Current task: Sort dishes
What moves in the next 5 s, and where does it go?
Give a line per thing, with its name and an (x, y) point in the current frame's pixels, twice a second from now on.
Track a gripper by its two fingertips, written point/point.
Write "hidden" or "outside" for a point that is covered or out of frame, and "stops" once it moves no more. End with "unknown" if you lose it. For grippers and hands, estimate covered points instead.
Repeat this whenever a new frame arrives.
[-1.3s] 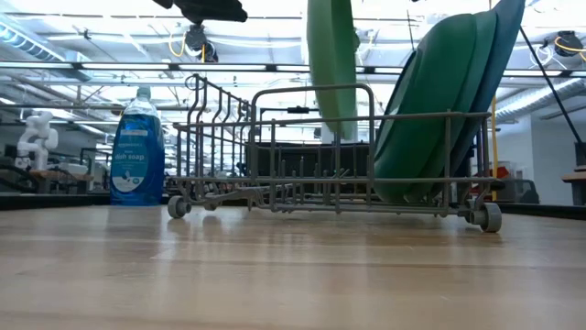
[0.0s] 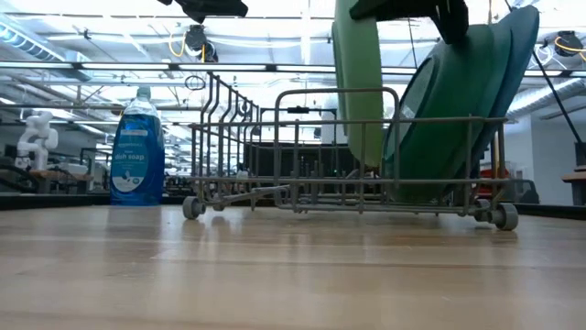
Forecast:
light green plate: (358, 75) (358, 80) (357, 86) (357, 91) (360, 86) (371, 94) (374, 94) (369, 88) (376, 78) (391, 82) (401, 87)
grey wire dish rack: (348, 158) (353, 158) (358, 158) (363, 158) (363, 158) (363, 158) (364, 156) (366, 156) (367, 156) (379, 155) (389, 154)
dark green plate: (437, 114) (439, 115) (440, 116) (442, 117) (442, 117) (442, 116) (444, 112) (451, 111) (457, 111) (471, 114) (482, 116)
teal plate: (459, 113) (462, 114) (466, 115) (470, 115) (470, 115) (470, 115) (475, 110) (479, 109) (483, 110) (487, 113) (492, 116)
blue plate: (486, 103) (489, 104) (492, 105) (495, 106) (495, 106) (495, 106) (501, 101) (507, 98) (511, 99) (515, 103) (520, 107)
grey cutlery: (249, 193) (253, 193) (256, 193) (260, 193) (260, 193) (260, 193) (258, 193) (257, 193) (258, 193) (268, 193) (275, 193)
robot's left gripper: (246, 15)/(239, 7) (246, 14)/(240, 7) (246, 14)/(240, 7) (284, 16)/(284, 10) (329, 52)/(332, 49) (350, 58)/(353, 54) (349, 64)/(352, 60) (348, 67)/(351, 62) (349, 66)/(351, 60) (348, 70)/(350, 64) (351, 89)/(353, 84)
robot's right gripper: (350, 15)/(350, 15) (352, 33)/(353, 33) (349, 58)/(350, 59) (349, 60)/(351, 61) (349, 59)/(351, 60) (343, 48)/(348, 53) (334, 21)/(342, 31) (342, 25)/(343, 27) (373, 19)/(373, 20) (397, 31)/(397, 31) (414, 50)/(414, 50)

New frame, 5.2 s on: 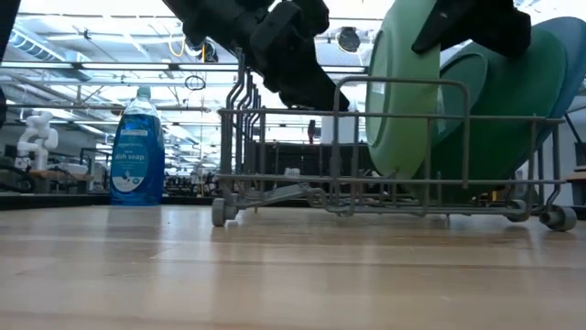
light green plate: (403, 86) (405, 87) (408, 88) (410, 89) (403, 89) (399, 92) (398, 92) (398, 92) (408, 106) (415, 114) (416, 115)
grey wire dish rack: (390, 154) (391, 154) (391, 154) (392, 154) (380, 154) (371, 154) (369, 154) (368, 154) (364, 154) stops
dark green plate: (484, 116) (485, 117) (486, 118) (486, 118) (479, 117) (470, 116) (462, 115) (456, 115) (448, 114) stops
teal plate: (494, 116) (494, 117) (495, 118) (495, 118) (488, 117) (479, 115) (477, 114) stops
blue plate: (521, 108) (522, 109) (522, 110) (523, 111) (512, 109) (503, 108) (501, 107) stops
grey cutlery: (277, 193) (277, 193) (278, 193) (278, 193) (268, 193) (260, 193) (257, 193) (255, 193) (251, 193) stops
robot's left gripper: (347, 107)/(348, 102) (327, 134)/(326, 130) (326, 137)/(326, 132) (370, 98)/(373, 91) (373, 136)/(377, 131) (369, 142)/(373, 138) (369, 143)/(373, 138) (369, 143)/(372, 138) (368, 144)/(372, 139) (359, 119)/(363, 116) (343, 51)/(345, 45)
robot's right gripper: (421, 56)/(422, 56) (433, 66)/(433, 66) (438, 76)/(438, 76) (438, 76)/(438, 77) (416, 54)/(421, 62) (404, 37)/(414, 59) (405, 30)/(410, 50) outside/(414, 15) outside outside outside

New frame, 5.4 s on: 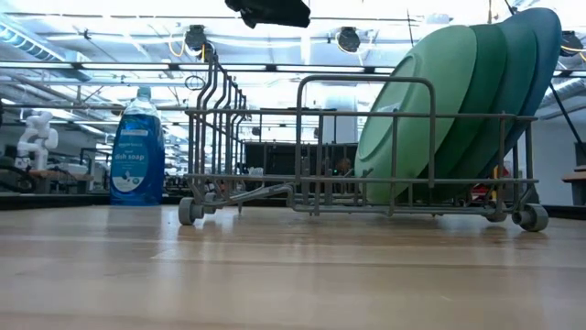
small beige plate: hidden hidden hidden hidden (575, 14) hidden hidden (270, 5) (288, 29) (317, 68) (329, 91)
grey wire dish rack: (363, 154) (363, 154) (363, 154) (363, 154) (363, 154) (363, 154) (363, 154) (363, 154) (365, 154) (370, 154) (377, 154)
grey cutlery: (249, 193) (249, 193) (249, 193) (249, 193) (249, 193) (249, 193) (249, 193) (249, 193) (253, 193) (260, 193) (269, 193)
robot's left gripper: (307, 24)/(307, 17) (308, 20)/(308, 14) (307, 19)/(308, 13) (307, 20)/(307, 14) (307, 20)/(307, 13) outside outside outside stops
robot's right gripper: outside outside outside outside outside outside outside outside outside outside (328, 25)/(328, 25)

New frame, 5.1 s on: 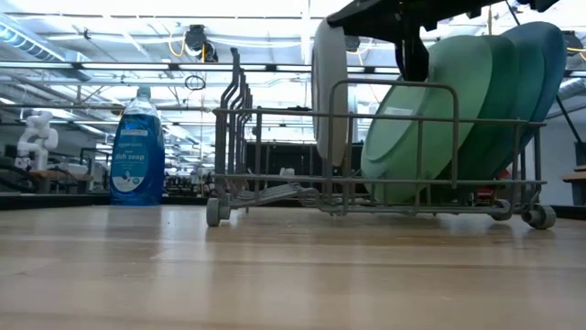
small beige plate: (330, 93) (322, 105) (322, 108) (328, 107) (323, 117) (308, 142) (299, 157) (299, 157) (299, 157) (305, 147) (318, 99)
robot's left gripper: outside outside outside outside outside outside (260, 42)/(257, 39) stops
robot's right gripper: (326, 24)/(326, 24) (316, 39)/(316, 39) (316, 47)/(317, 50) (315, 37)/(323, 61) (305, 6)/(313, 35) (307, 18)/(318, 45) outside/(309, 5) outside/(321, 6) (356, 90)/(337, 91) (359, 145)/(349, 143) (367, 82)/(367, 82)

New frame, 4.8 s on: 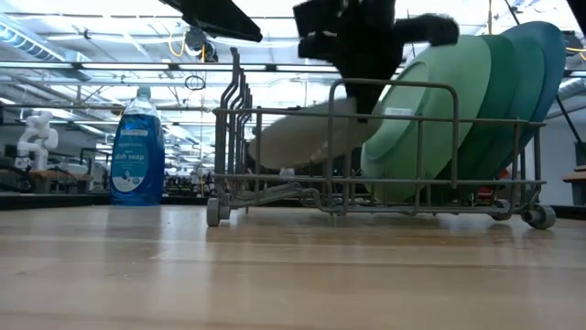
light green plate: (427, 119) (427, 119) (427, 119) (428, 120) (432, 122) (437, 123) (438, 124) (437, 124) (441, 125) (455, 127) (468, 128)
small beige plate: (315, 133) (321, 53) (320, 45) (321, 44) (334, 74) (347, 104) (351, 124) (347, 126) (355, 125) (378, 128) (403, 135)
grey wire dish rack: (379, 154) (379, 154) (379, 154) (380, 154) (386, 155) (391, 155) (395, 156) (395, 156) (398, 156) (409, 157) (418, 158)
dark green plate: (456, 119) (456, 119) (456, 119) (456, 120) (459, 122) (462, 123) (463, 125) (461, 125) (465, 126) (477, 128) (489, 129)
teal plate: (481, 118) (481, 118) (481, 118) (481, 119) (482, 121) (484, 123) (484, 125) (483, 125) (486, 126) (497, 128) (505, 129)
blue plate: (502, 111) (502, 111) (502, 111) (502, 112) (503, 114) (503, 117) (503, 119) (502, 118) (505, 119) (514, 122) (522, 124)
grey cutlery: (271, 193) (271, 193) (271, 193) (273, 193) (282, 193) (292, 193) (298, 193) (298, 193) (304, 193) (324, 194) (343, 194)
robot's left gripper: (261, 41)/(258, 37) (265, 25)/(264, 21) outside outside outside outside outside (278, 62)/(275, 60) (306, 87)/(306, 85) (337, 89)/(338, 89) (375, 90)/(378, 90)
robot's right gripper: (363, 125)/(362, 124) (332, 22)/(332, 23) (275, 13)/(275, 13) outside (337, 49)/(338, 49) (342, 59)/(344, 63) (341, 58)/(346, 66) (337, 50)/(343, 58) (334, 42)/(339, 50) outside outside

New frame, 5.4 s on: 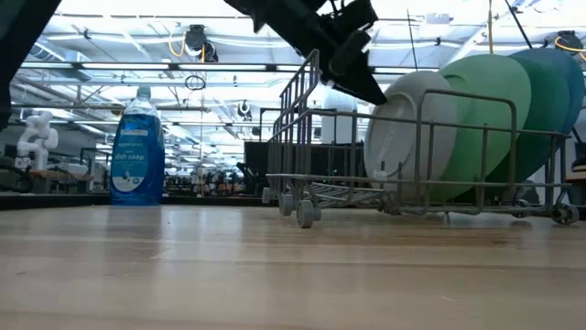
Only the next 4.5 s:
black dish: hidden hidden hidden hidden hidden hidden hidden (556, 111) (448, 7) (328, 4)
robot's left gripper: (380, 101)/(385, 101) (348, 51)/(351, 49) (315, 12)/(318, 7) outside outside outside outside outside stops

